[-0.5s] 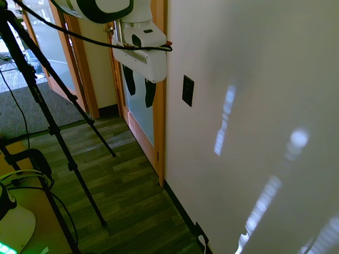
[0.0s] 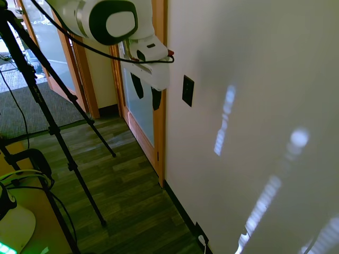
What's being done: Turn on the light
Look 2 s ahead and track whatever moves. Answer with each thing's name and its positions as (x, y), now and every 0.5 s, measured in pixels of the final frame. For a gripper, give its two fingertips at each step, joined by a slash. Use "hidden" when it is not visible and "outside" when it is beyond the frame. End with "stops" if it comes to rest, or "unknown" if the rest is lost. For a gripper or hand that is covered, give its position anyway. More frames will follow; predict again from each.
robot gripper: (141, 98)/(155, 110) (161, 91)/(174, 101) (174, 91)/(185, 100) (179, 94)/(187, 101) (183, 98)/(189, 102)

